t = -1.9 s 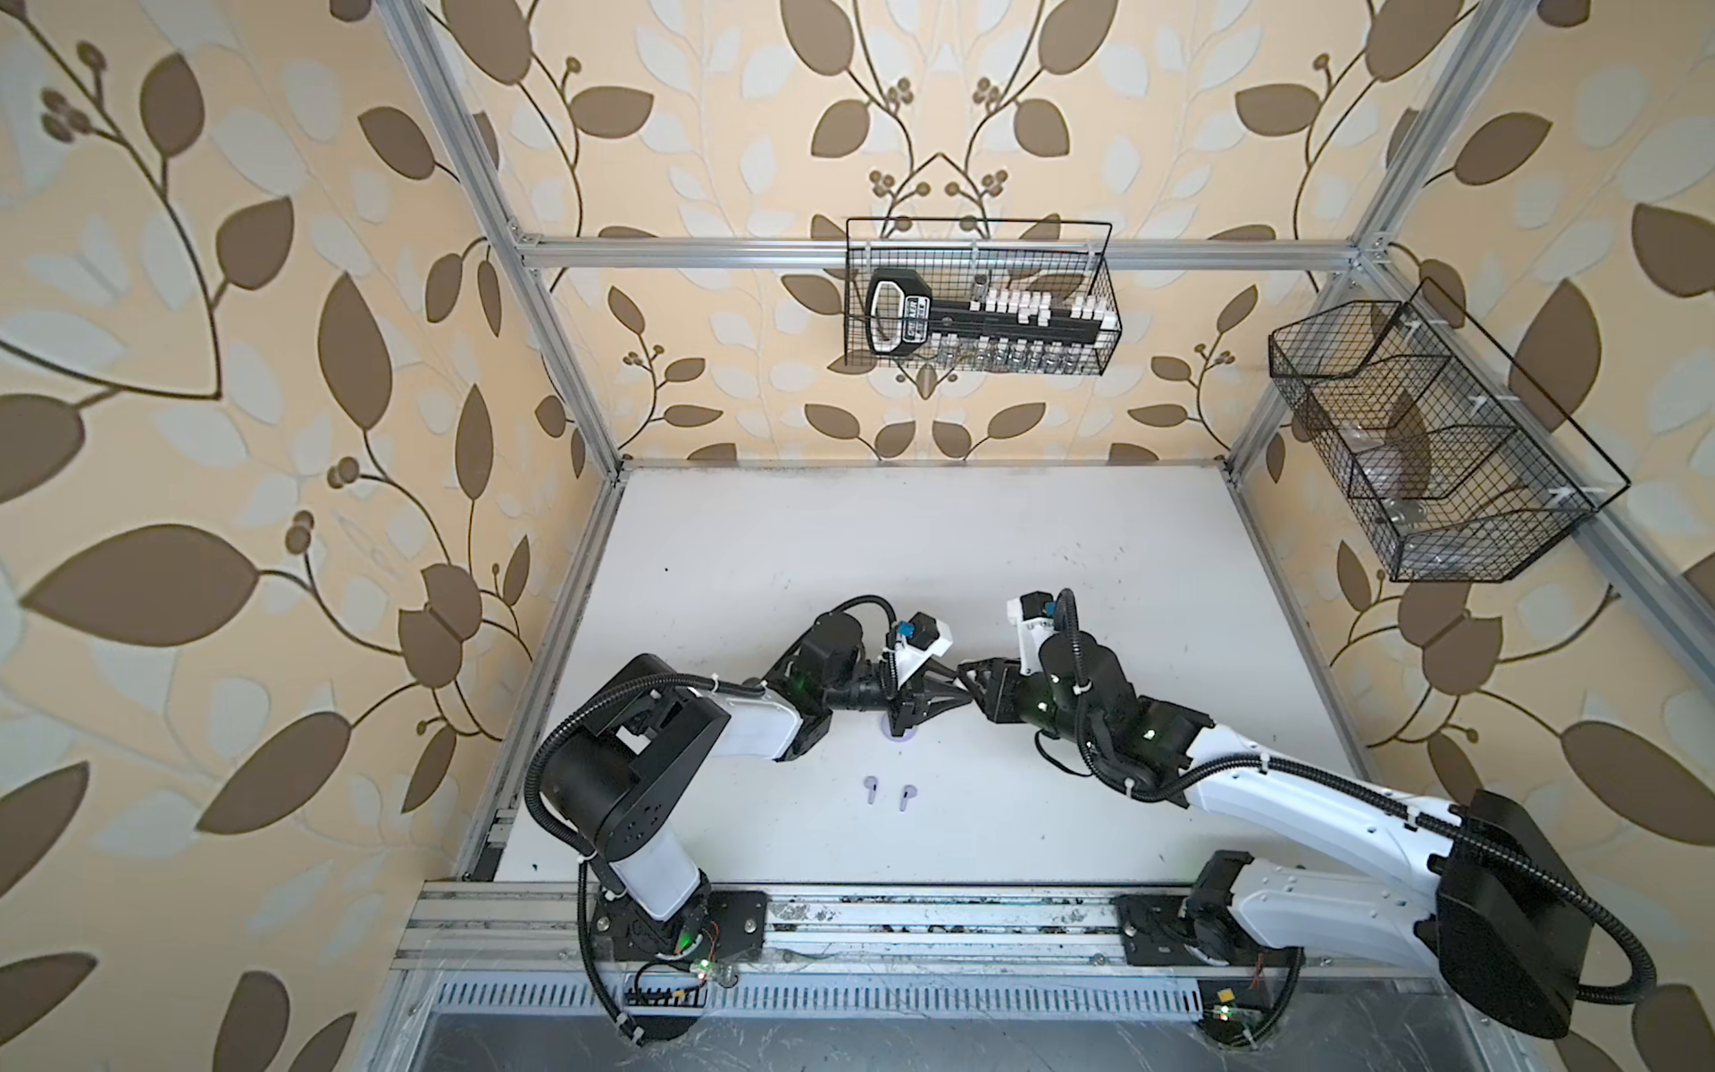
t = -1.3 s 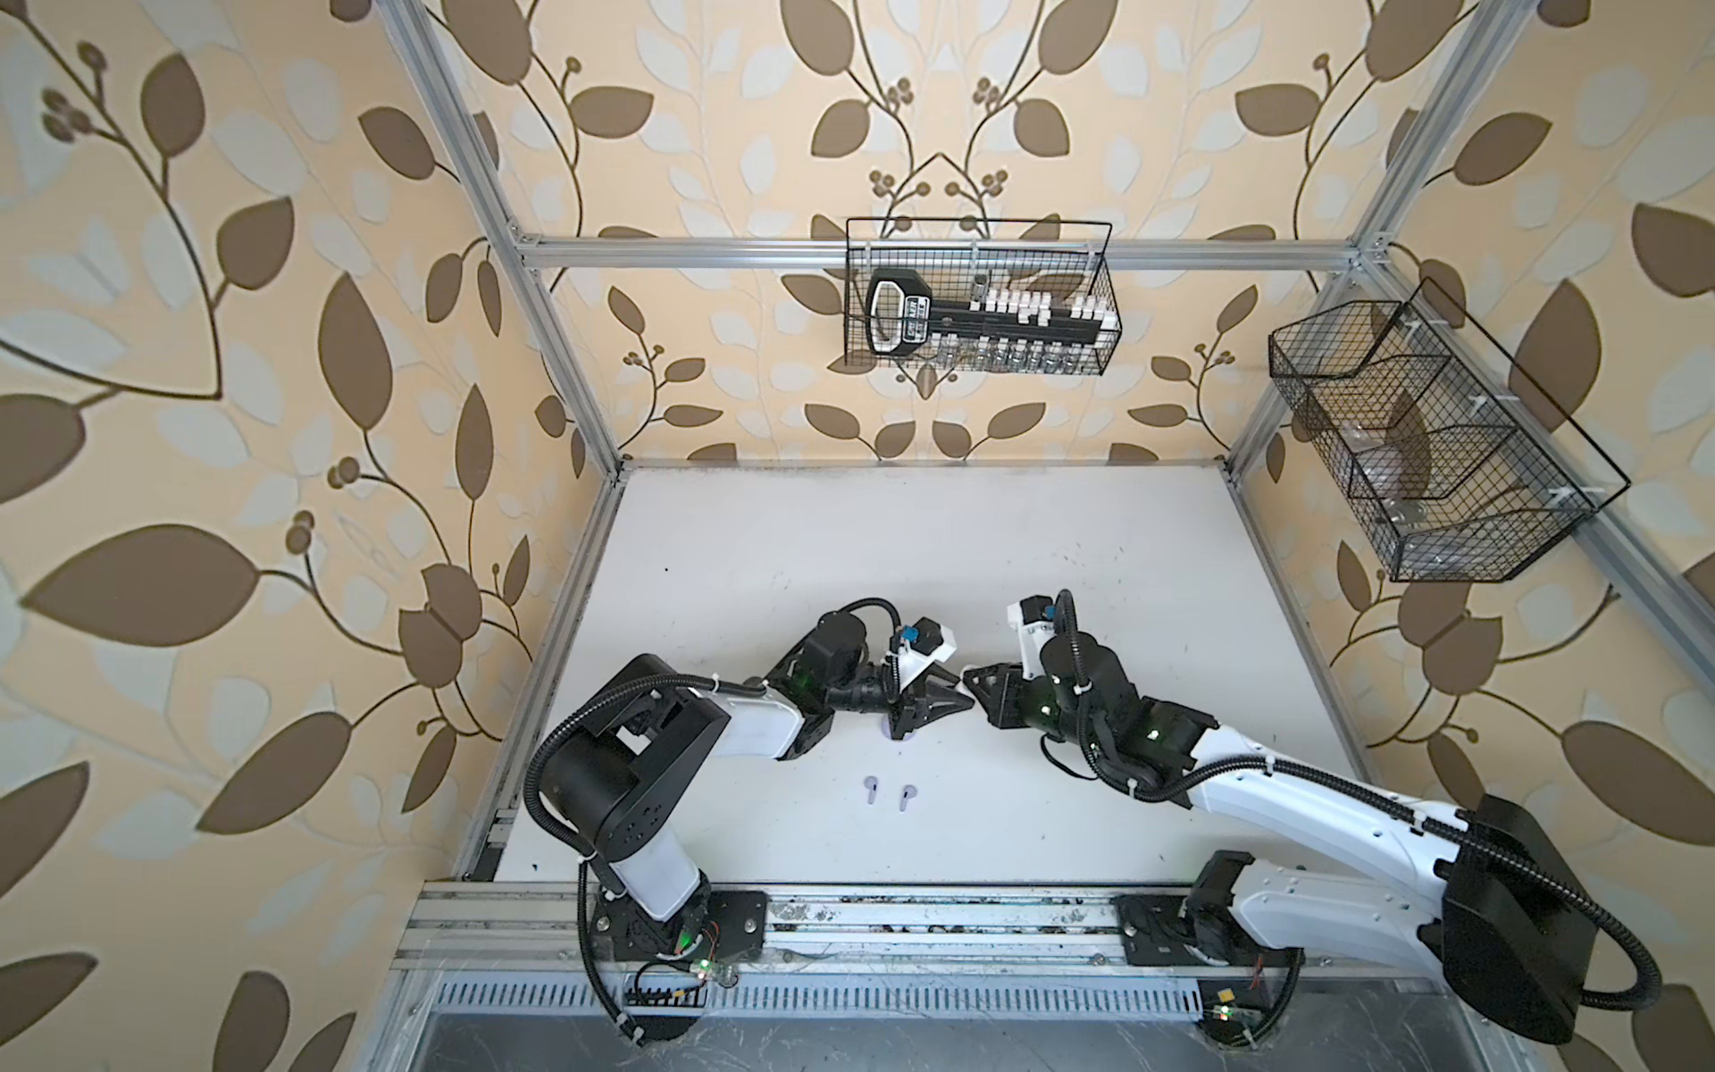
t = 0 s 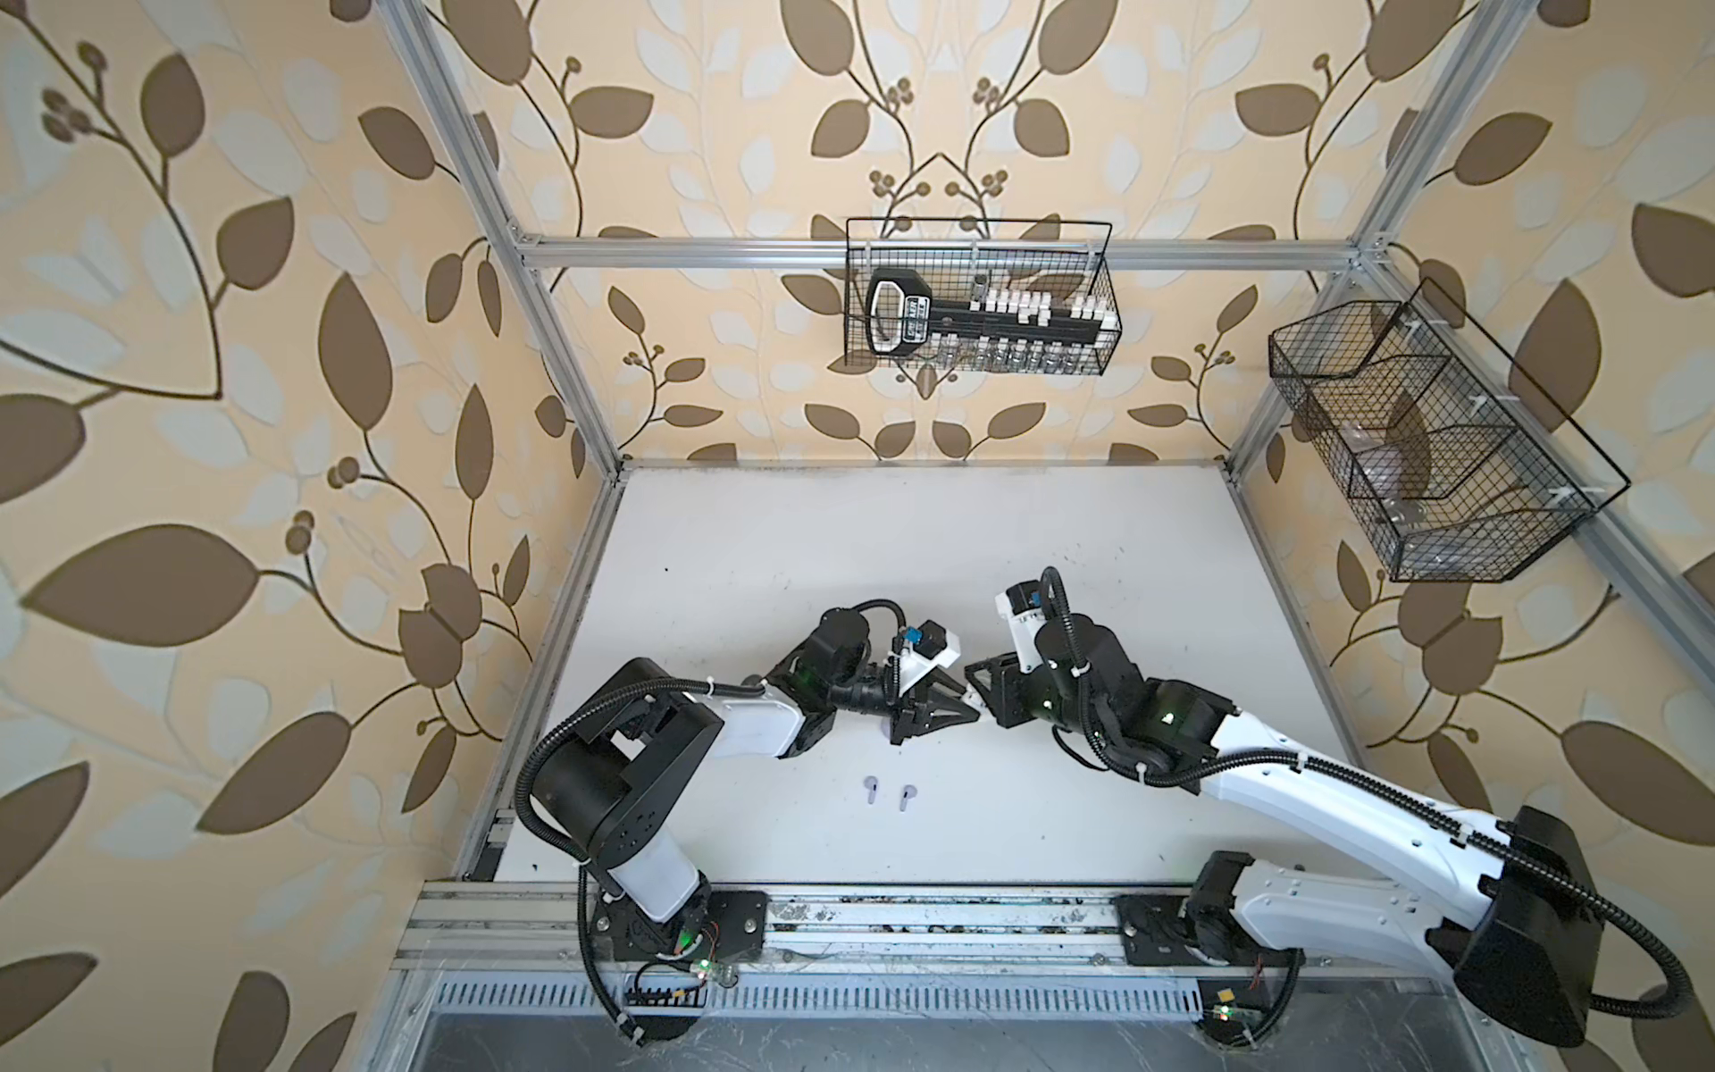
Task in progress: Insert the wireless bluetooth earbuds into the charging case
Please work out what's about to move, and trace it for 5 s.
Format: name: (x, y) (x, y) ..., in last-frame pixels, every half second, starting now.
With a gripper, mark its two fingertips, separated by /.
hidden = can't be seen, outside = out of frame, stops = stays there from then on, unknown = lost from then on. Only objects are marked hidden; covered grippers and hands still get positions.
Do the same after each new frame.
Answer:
white round charging case: (981, 702) (984, 706) (975, 696) (964, 696) (965, 703) (965, 706) (966, 708) (976, 672) (983, 641) (997, 632) (1001, 648)
robot's left gripper: (976, 703)/(978, 717) (980, 713)/(980, 727) (967, 700)/(970, 716) (959, 698)/(962, 714) (960, 704)/(963, 720) (959, 706)/(961, 722) (957, 710)/(959, 726) (966, 684)/(970, 699) (973, 639)/(979, 651) (993, 632)/(1002, 638) (996, 653)/(1006, 657)
robot's right gripper: (967, 672)/(986, 667) (996, 642)/(1014, 639) (990, 663)/(1007, 663) (970, 677)/(985, 678) (955, 674)/(970, 676) (951, 681)/(965, 682) (946, 706)/(959, 706) (1021, 667)/(1036, 670) (1084, 676)/(1101, 680) (1111, 695)/(1129, 700) (1108, 707)/(1127, 712)

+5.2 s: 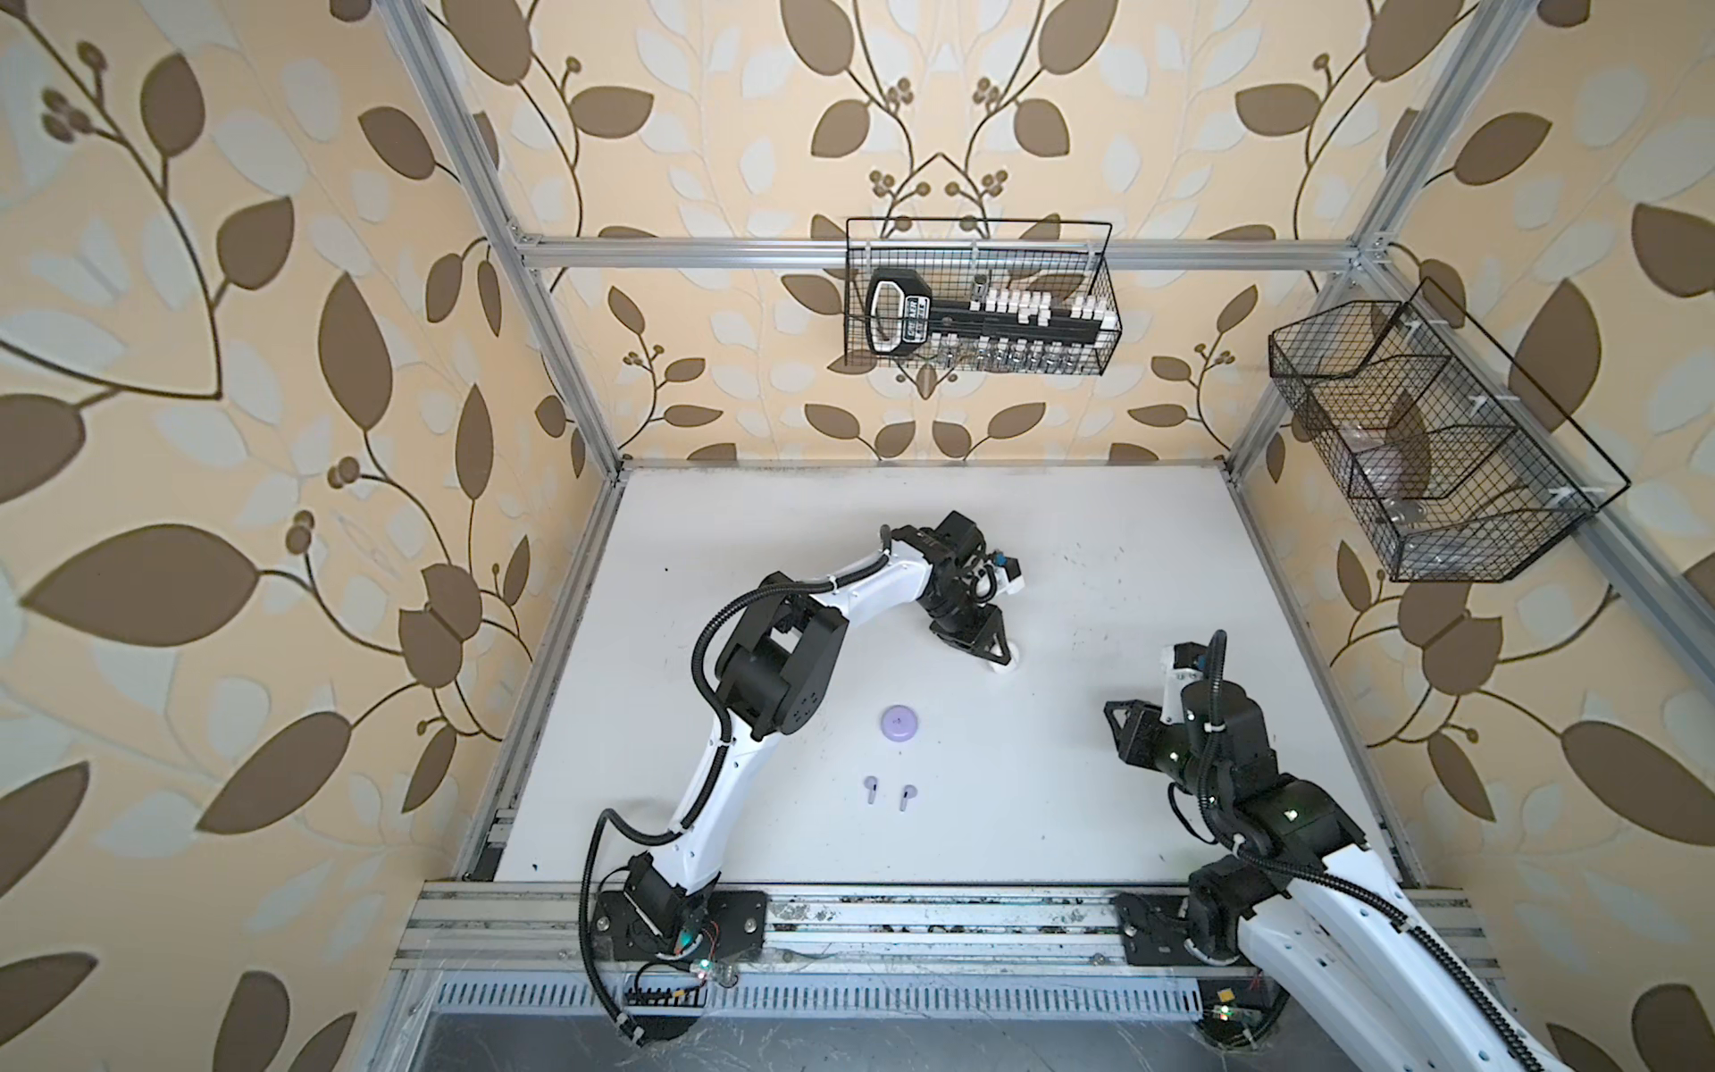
purple round charging case: (898, 721) (898, 721) (898, 721) (898, 721) (898, 721) (898, 721) hidden hidden hidden hidden (951, 705)
robot's left gripper: (999, 659)/(1008, 662) (1004, 657)/(1013, 660) (1000, 655)/(1015, 660) (974, 639)/(996, 646) (908, 630)/(931, 636) (854, 623)/(877, 636) (814, 595)/(837, 598) (820, 596)/(842, 599) (821, 596)/(842, 598) (832, 608)/(852, 611) (918, 664)/(932, 673)
robot's right gripper: (1107, 708)/(1125, 713) (1101, 714)/(1119, 718) (1095, 717)/(1114, 721) (1085, 723)/(1104, 727) (1021, 727)/(1047, 726) (911, 713)/(941, 704) (878, 721)/(913, 707) (881, 735)/(917, 718) (883, 733)/(915, 718) (894, 731)/(921, 717) (937, 708)/(965, 696)

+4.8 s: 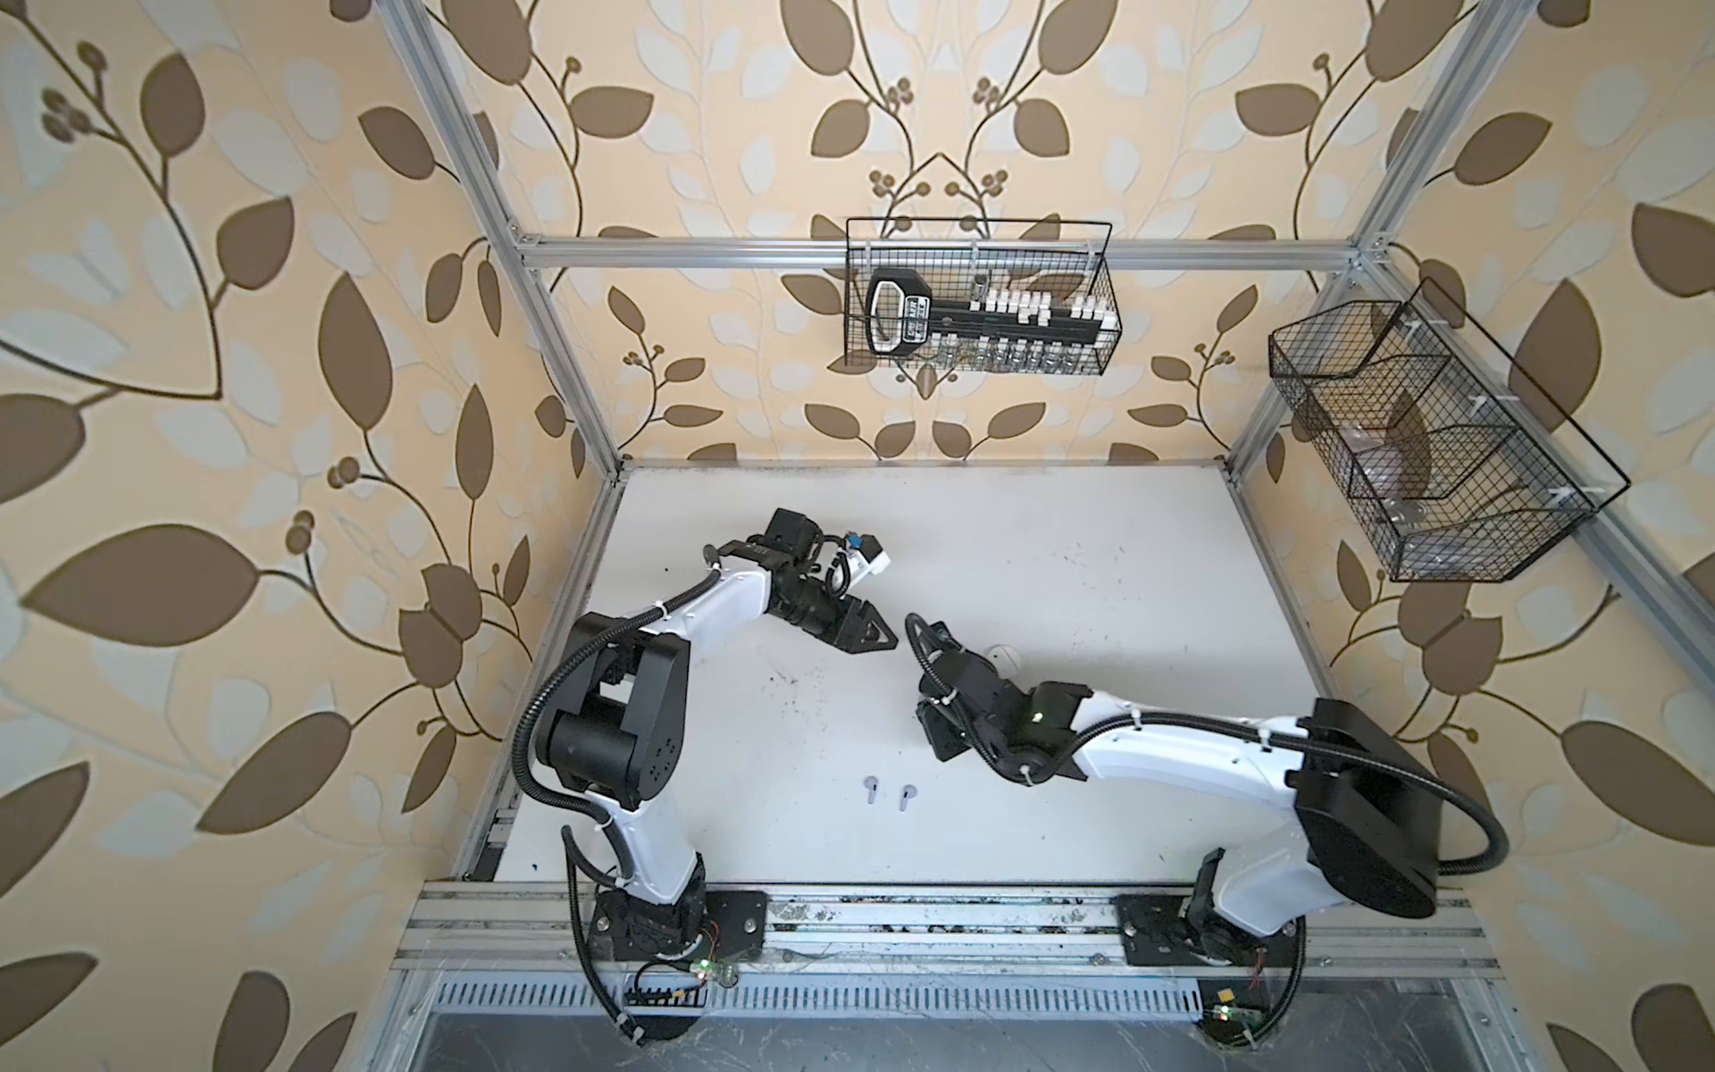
robot's left gripper: (881, 639)/(897, 645) (938, 684)/(950, 694) (945, 693)/(954, 702) (952, 700)/(960, 705) (954, 703)/(960, 706) (956, 705)/(961, 708) (960, 709)/(964, 712) (968, 710)/(971, 713) (959, 720)/(962, 723) (958, 714)/(960, 721) (952, 702)/(956, 712)
robot's right gripper: (922, 713)/(949, 700) (939, 708)/(966, 694) (939, 712)/(965, 698) (941, 712)/(968, 697) (942, 711)/(969, 695) (944, 711)/(970, 695) (949, 713)/(975, 697) (952, 716)/(985, 696) (997, 696)/(1036, 682) (998, 705)/(1037, 700) (979, 704)/(1015, 702)

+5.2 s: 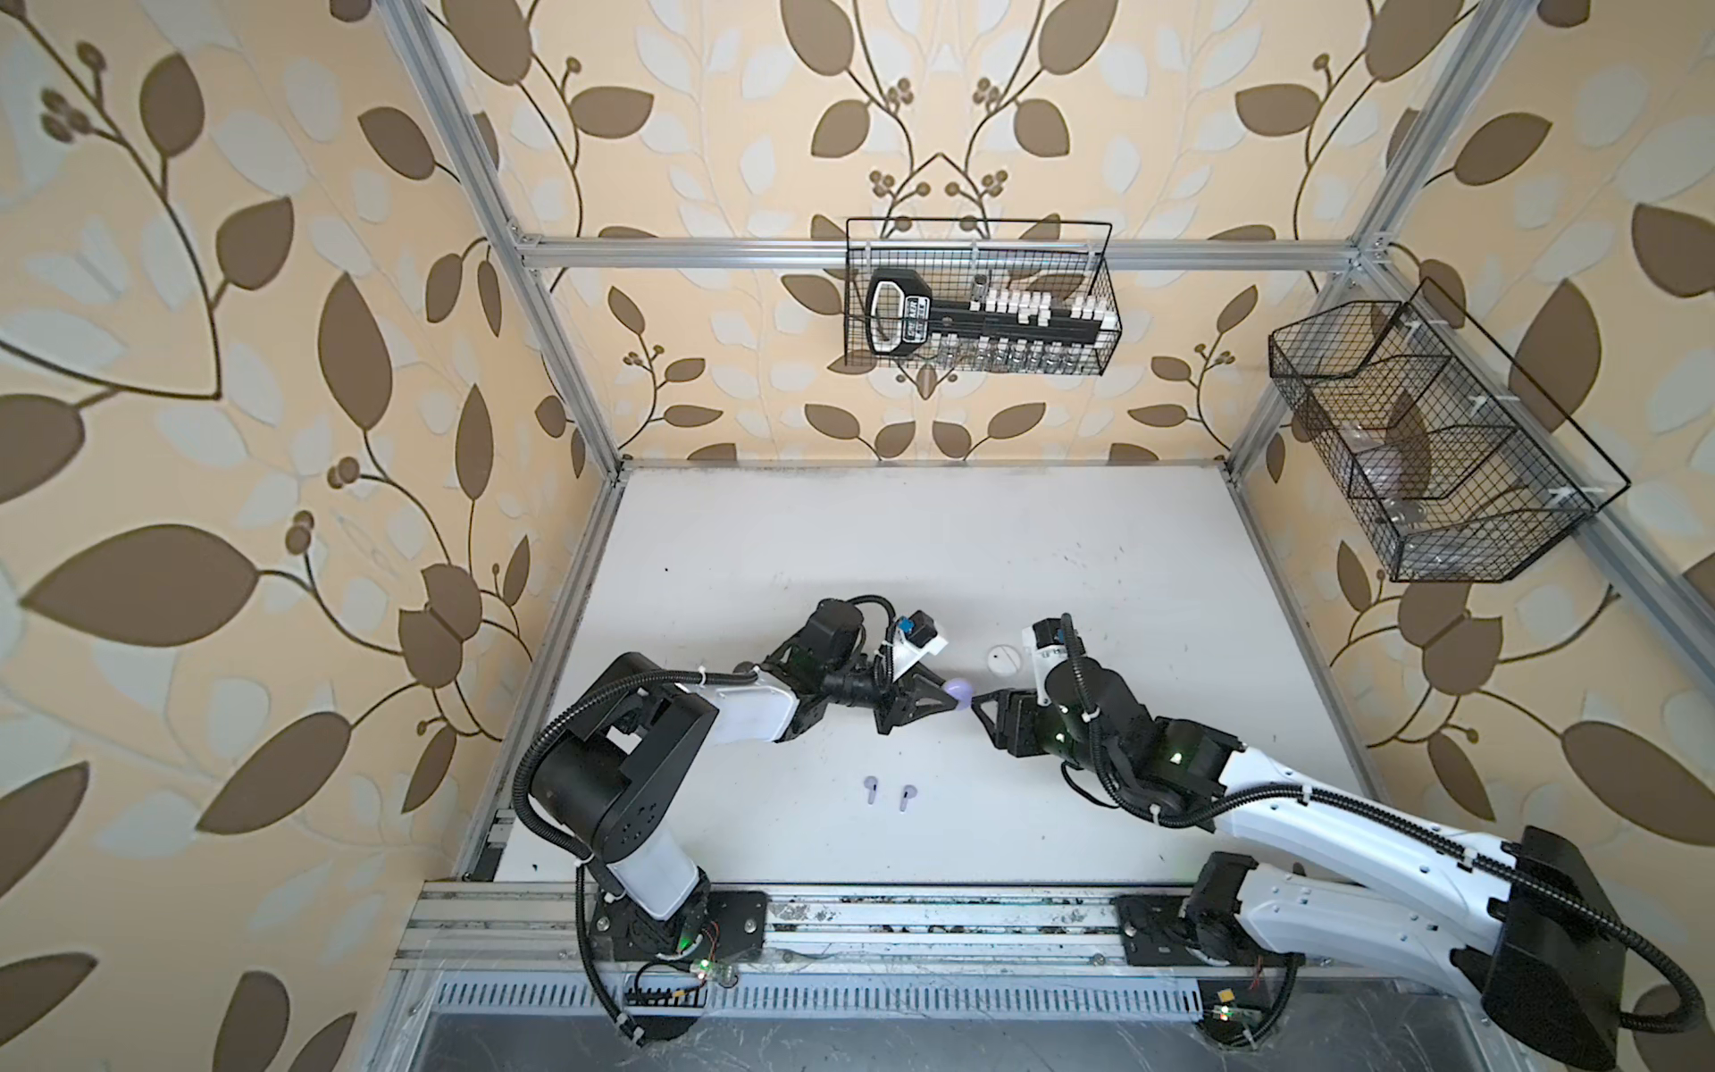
purple round charging case: (957, 691) (958, 685) (955, 686) (955, 689) (946, 681) (922, 657) stops
robot's left gripper: (950, 691)/(954, 703) (952, 683)/(956, 696) (951, 685)/(954, 698) (951, 697)/(953, 710) (941, 682)/(944, 695) (914, 660)/(919, 673) stops
robot's right gripper: (974, 703)/(1010, 702) (965, 700)/(998, 701) (966, 693)/(999, 696) (972, 682)/(1003, 687) (972, 698)/(1004, 700) (948, 764)/(980, 759) (899, 794)/(928, 786) (893, 803)/(918, 796) stops

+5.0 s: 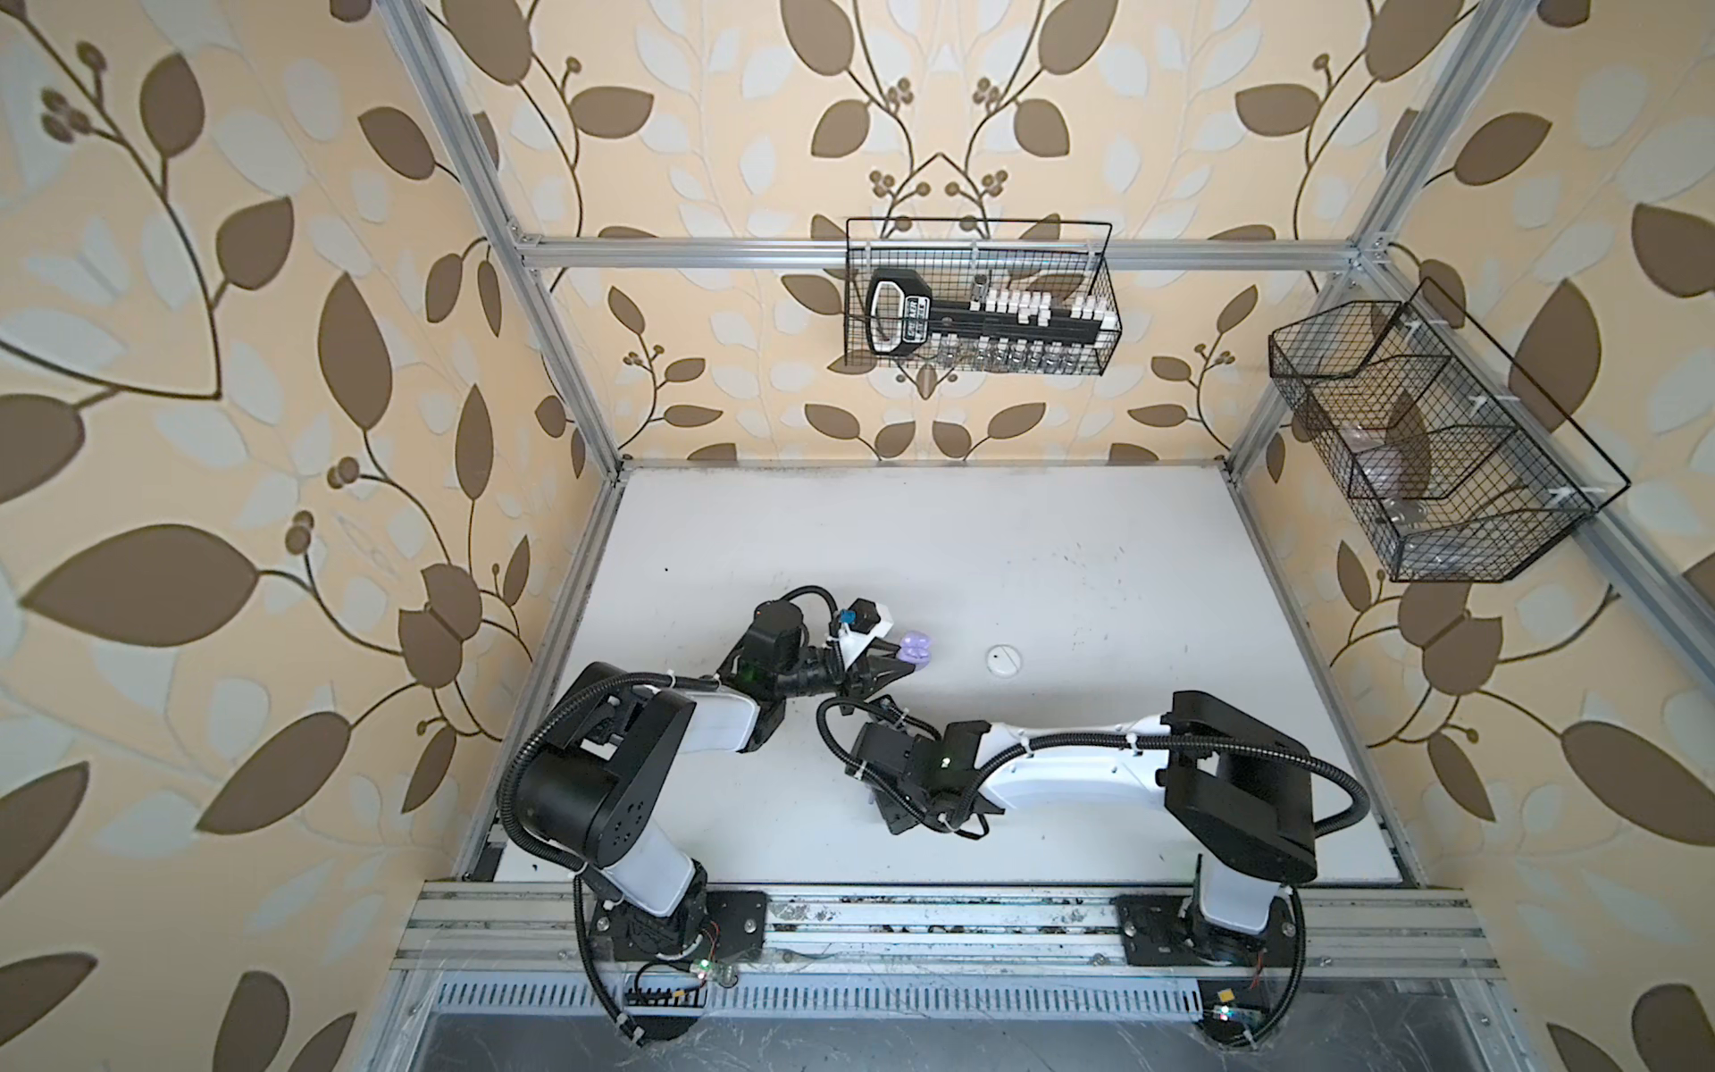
robot's right gripper: (891, 799)/(913, 788) (896, 799)/(918, 787) (896, 796)/(914, 786) (896, 796)/(912, 787) (897, 795)/(910, 787) (897, 795)/(911, 787) (897, 795)/(912, 786) (900, 796)/(915, 788) (901, 796)/(913, 789) (909, 792)/(916, 788) (930, 695)/(935, 694)

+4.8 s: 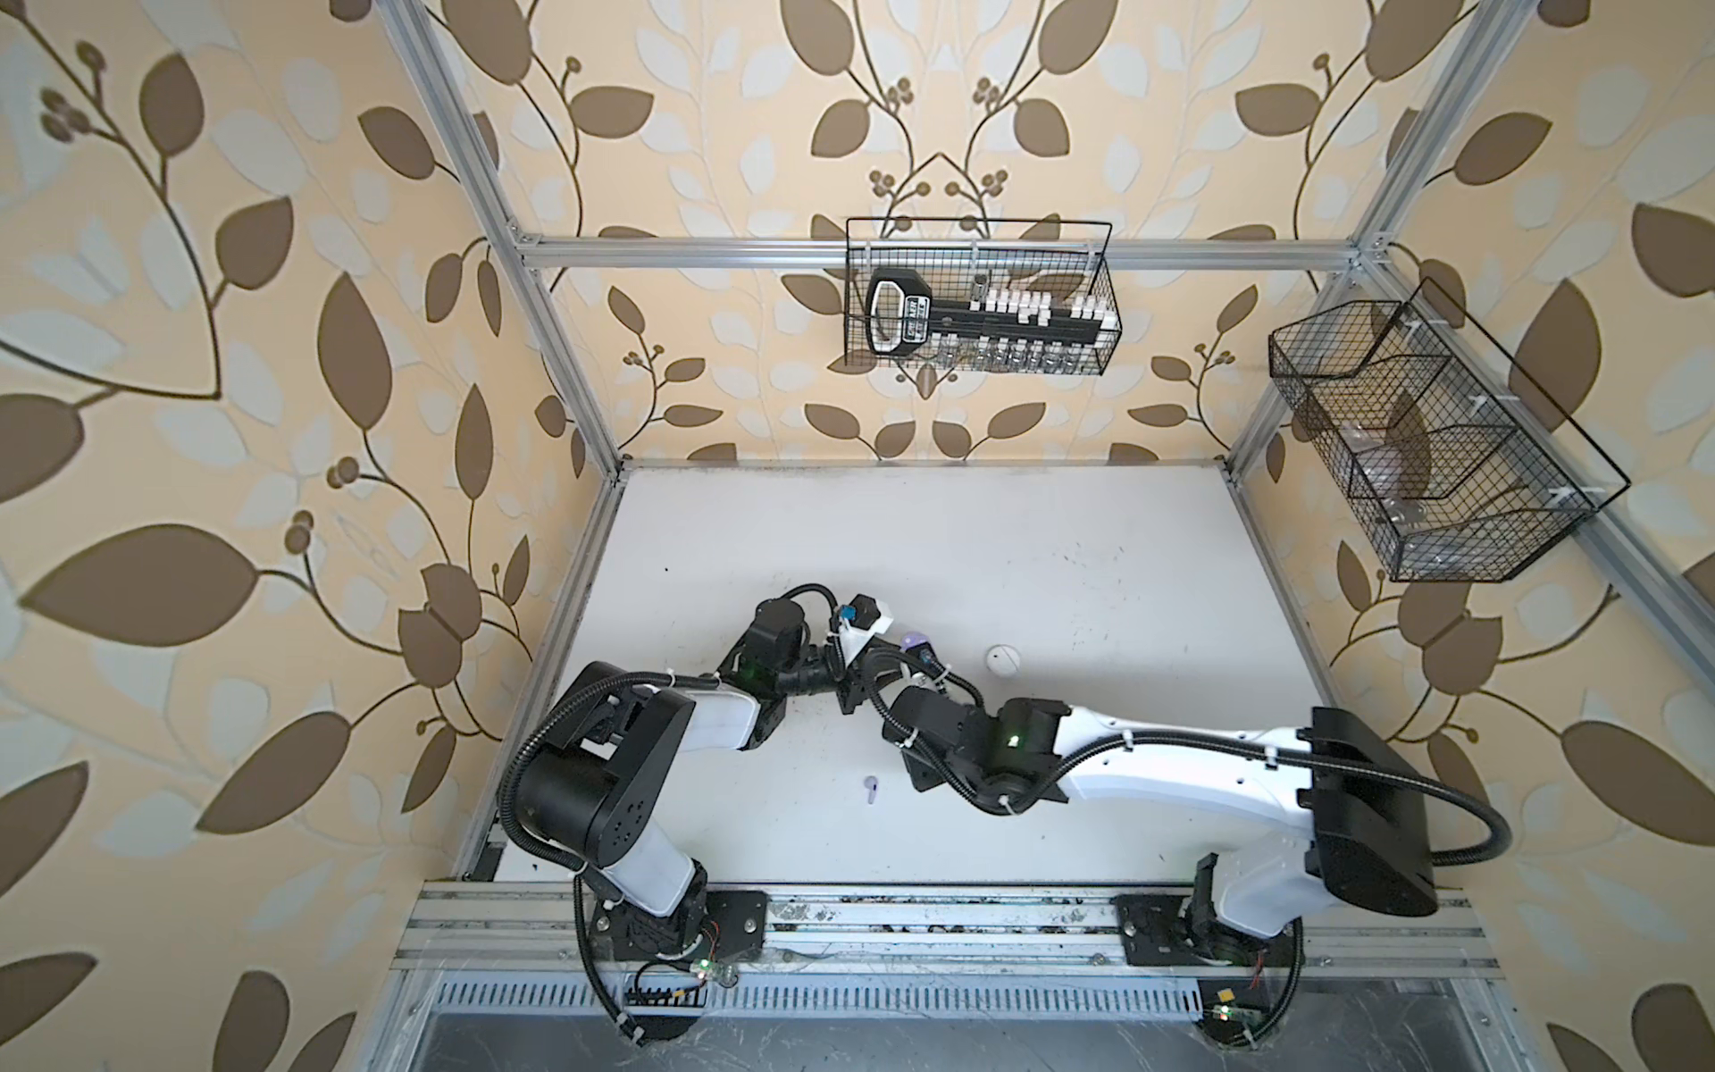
robot's left gripper: (907, 655)/(912, 667) (909, 651)/(914, 662) (911, 645)/(916, 656) (911, 645)/(916, 656) (911, 645)/(916, 656) (911, 645)/(916, 657) (911, 646)/(915, 657) (911, 646)/(915, 657) (911, 646)/(915, 657) (910, 644)/(915, 656) (891, 621)/(898, 631)
robot's right gripper: (920, 737)/(926, 735) (936, 647)/(940, 646) (931, 627)/(935, 628) (926, 625)/(930, 626) (923, 627)/(926, 627) (919, 636)/(922, 636) (916, 637)/(926, 638) (918, 639)/(932, 641) (918, 638)/(938, 641) (914, 667)/(935, 667) (886, 789)/(907, 782)

